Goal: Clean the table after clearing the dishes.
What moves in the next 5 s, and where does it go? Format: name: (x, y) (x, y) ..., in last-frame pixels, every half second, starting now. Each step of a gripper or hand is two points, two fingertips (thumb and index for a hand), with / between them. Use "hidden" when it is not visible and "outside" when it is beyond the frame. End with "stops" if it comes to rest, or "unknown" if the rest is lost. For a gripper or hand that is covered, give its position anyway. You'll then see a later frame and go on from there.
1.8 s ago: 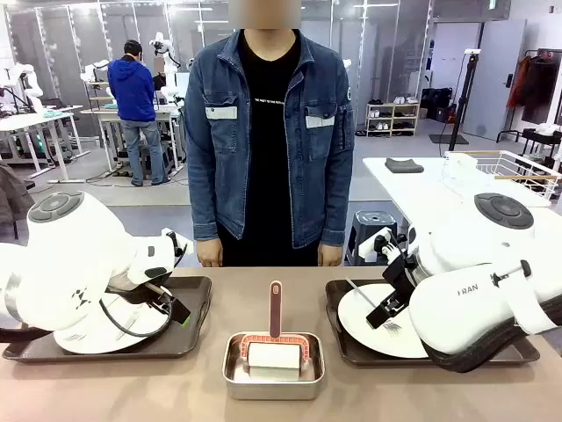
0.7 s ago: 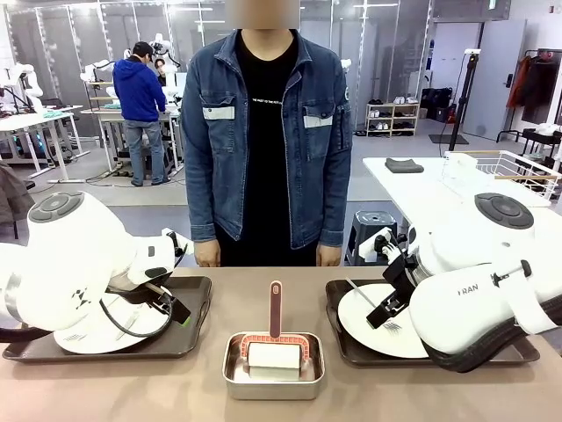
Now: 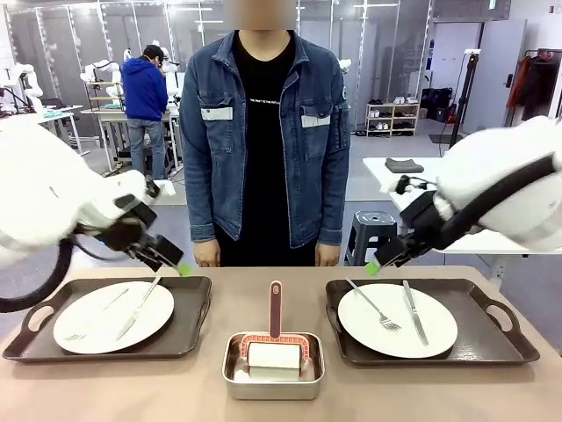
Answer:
dark brown tray: (430, 322) (430, 322) (430, 322) (430, 322) (430, 322) (430, 322) (430, 322) (403, 298) (382, 257) (397, 216) (411, 196)
white plate: (397, 320) (397, 320) (397, 320) (397, 320) (397, 320) (397, 320) (397, 320) (379, 297) (368, 258) (393, 218) (410, 198)
silver fork: (374, 306) (374, 306) (374, 306) (374, 306) (374, 306) (374, 306) (374, 306) (355, 288) (346, 255) (380, 218) (402, 198)
silver table knife: (415, 312) (415, 312) (415, 312) (415, 312) (415, 312) (415, 312) (415, 312) (393, 289) (374, 252) (392, 214) (407, 195)
hand on the left: (218, 265)/(213, 271) (218, 265)/(213, 271) (216, 265)/(211, 271) (213, 265)/(209, 271) (244, 259)/(240, 266) (292, 264)/(288, 272) (330, 289)/(324, 299) (315, 278)/(312, 290) (312, 250)/(312, 264) (359, 222)/(358, 231) (397, 205)/(393, 212)
hand on the right: (316, 264)/(321, 271) (316, 264)/(321, 271) (314, 263)/(319, 270) (310, 261)/(314, 268) (346, 254)/(352, 260) (407, 259)/(417, 263) (465, 286)/(479, 285) (421, 260)/(434, 259) (380, 225)/(390, 225) (372, 193)/(379, 192) (374, 176)/(380, 175)
robot's left gripper: (186, 273)/(161, 266) (104, 230)/(107, 248) outside outside stops
robot's right gripper: (395, 265)/(370, 271) (440, 262)/(436, 243) (552, 285)/(560, 253) outside outside outside outside outside outside outside (524, 222)/(524, 210)

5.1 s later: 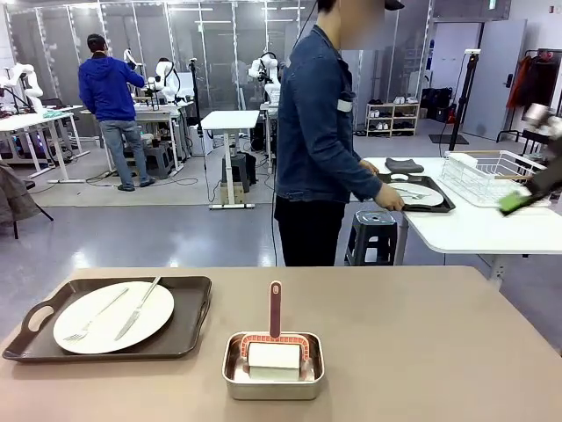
dark brown tray: (413, 193) (422, 191) stops
white plate: (413, 194) (421, 192) stops
silver fork: (405, 194) hidden hidden hidden hidden hidden (420, 189) (420, 189) hidden hidden (420, 189)
silver table knife: (409, 192) hidden hidden hidden hidden hidden (421, 188) (421, 188) hidden hidden (421, 188)
robot's right gripper: (496, 215)/(495, 208) (384, 250)/(383, 266) (365, 271)/(364, 294) (367, 267)/(367, 289) (334, 272)/(334, 290) (297, 284)/(299, 298) (286, 290)/(285, 302) (277, 300)/(276, 311) (276, 312)/(275, 319) (276, 315)/(276, 316) (276, 313)/(276, 313)

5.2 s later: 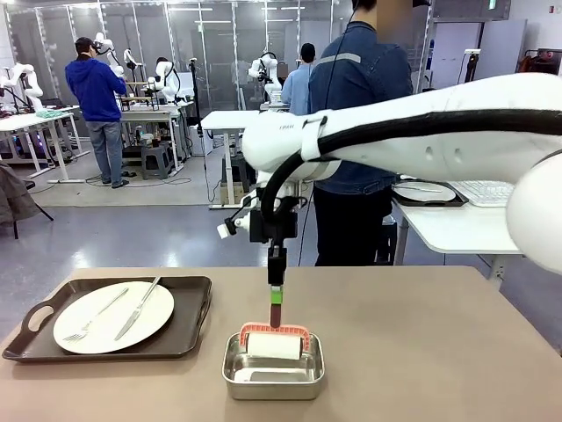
pink lint roller: (275, 329) (306, 297) (356, 297) (357, 300) (359, 299) (353, 301) (350, 307) (357, 313) (387, 315) (432, 316) (469, 310)
silver fork: (420, 189) (420, 189) hidden hidden hidden (419, 142) (420, 141) (421, 141) (419, 149) (448, 155) (466, 159)
silver table knife: (421, 188) (421, 188) hidden hidden hidden (419, 142) (420, 141) (421, 141) (419, 149) (448, 155) (466, 159)
hand on the left: outside (434, 184)/(441, 182) outside outside (420, 143)/(418, 152) (421, 141)/(419, 151) (423, 141)/(421, 150) (424, 140)/(422, 149) (418, 147)/(417, 155) (450, 151)/(453, 152) (462, 159)/(465, 158)
robot's right gripper: (277, 303)/(276, 305) (313, 265)/(308, 265) (376, 278)/(368, 274) (376, 281)/(368, 277) (383, 279)/(376, 273) (378, 284)/(372, 278) (370, 295)/(365, 289) (374, 303)/(369, 297) (406, 306)/(400, 300) (452, 307)/(445, 301) (497, 302)/(489, 298)

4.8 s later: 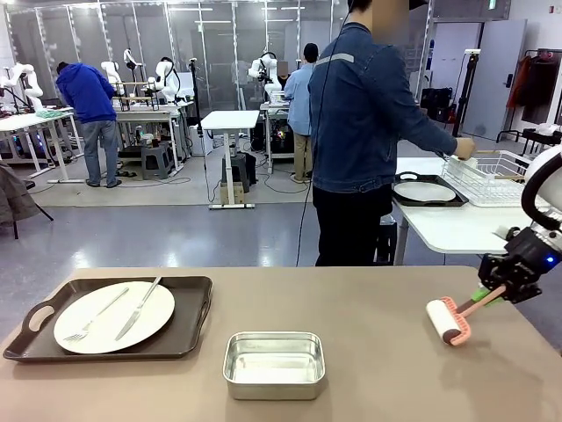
pink lint roller: (459, 316) (484, 301) (509, 286) (519, 279) (520, 280) (520, 280) (520, 280) (499, 251) (372, 214) (320, 254) (293, 293)
white plate: (424, 192) (425, 192) (426, 192) (425, 181) (416, 167) (430, 174) (420, 164) (433, 174) (423, 165) (446, 164) hidden
dark gray cloth: hidden hidden (403, 156) (412, 150) (427, 156) (419, 161) (436, 159) (415, 162) (435, 160) (433, 148) hidden
hand on the left: (470, 153)/(474, 150) (450, 168)/(451, 170) (430, 184)/(428, 191) (428, 177)/(423, 186) (422, 162)/(417, 171) (426, 168)/(422, 177) (417, 163)/(412, 171) (425, 167)/(421, 177) (419, 162)/(414, 171) (443, 160)/(439, 169) outside
hand on the right: outside outside outside (411, 140)/(413, 144) (419, 153)/(426, 155) outside (425, 158)/(433, 156) (404, 155)/(409, 157) (421, 158)/(429, 156) (422, 148)/(429, 148) outside
robot's right gripper: (481, 305)/(474, 300) (515, 298)/(507, 295) (533, 275)/(523, 274) (536, 257)/(526, 256) (537, 260)/(527, 259) (537, 260)/(527, 258) (537, 259)/(527, 258) (516, 232)/(507, 233) (383, 188)/(379, 193) (319, 234)/(318, 241) (295, 265)/(295, 274)

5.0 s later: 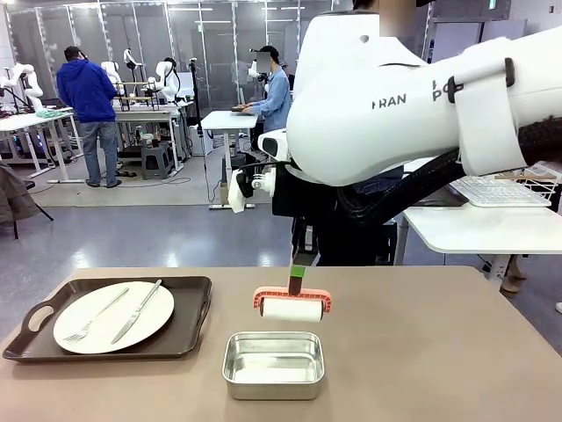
pink lint roller: (293, 293) (293, 293) (269, 318) (265, 336) (270, 337) stops
hand on the left: outside (530, 161)/(525, 172) (475, 174)/(472, 184) outside (378, 213)/(372, 219) (359, 223)/(350, 229) (327, 235)/(317, 241) (286, 246)/(279, 252) (245, 256)/(241, 261) (213, 259)/(209, 265) (167, 263)/(162, 270)
hand on the right: outside outside outside outside outside outside outside outside (348, 264)/(353, 271) (344, 265)/(350, 272) (291, 266)/(296, 273)
robot's right gripper: (295, 265)/(295, 274) (299, 261)/(298, 269) (268, 291)/(267, 299) (263, 309)/(262, 317) (270, 309)/(270, 317) (270, 312)/(269, 319) (274, 291)/(271, 318) (275, 268)/(272, 296) (282, 258)/(278, 287) stops

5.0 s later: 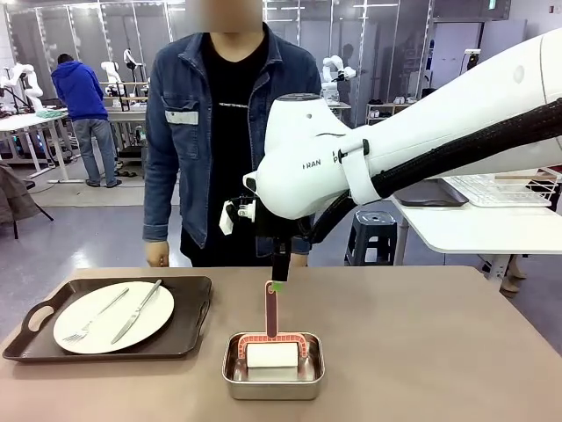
dark brown tray: (112, 319) (112, 319) (112, 319) (124, 313) (139, 305) (180, 284) (317, 237) (394, 192) (421, 179) (427, 187) (428, 188)
white plate: (114, 317) (114, 317) (114, 317) (125, 311) (139, 304) (179, 282) (311, 235) (390, 191) (415, 178) (422, 185) (424, 188)
silver fork: (97, 316) (97, 316) (97, 316) (107, 311) (120, 304) (160, 285) (296, 237) (381, 190) (411, 178) (419, 185) (420, 188)
silver table knife: (137, 312) (137, 312) (137, 312) (146, 306) (158, 299) (195, 278) (316, 233) (390, 188) (415, 176) (422, 183) (424, 186)
hand on the left: (167, 263)/(162, 270) (144, 263)/(139, 269) (85, 258)/(67, 264) (81, 262)/(63, 269) (91, 268)/(75, 276) (124, 259)/(111, 269) (257, 230)/(250, 242) (376, 202)/(370, 213) (425, 188)/(420, 199) (433, 191)/(427, 202) (429, 194)/(424, 204)
hand on the right: (291, 266)/(296, 273) (300, 266)/(306, 273) (254, 262)/(257, 272) (240, 264)/(244, 273) (233, 267)/(240, 276) (253, 256)/(261, 263) (334, 212)/(343, 215) (362, 175)/(369, 175) outside outside outside
robot's left gripper: outside outside outside outside outside outside outside outside outside (37, 186)/(34, 187) (156, 237)/(159, 216)
robot's right gripper: (281, 258)/(277, 286) (310, 248)/(301, 255) (456, 274)/(462, 251) outside outside outside stops

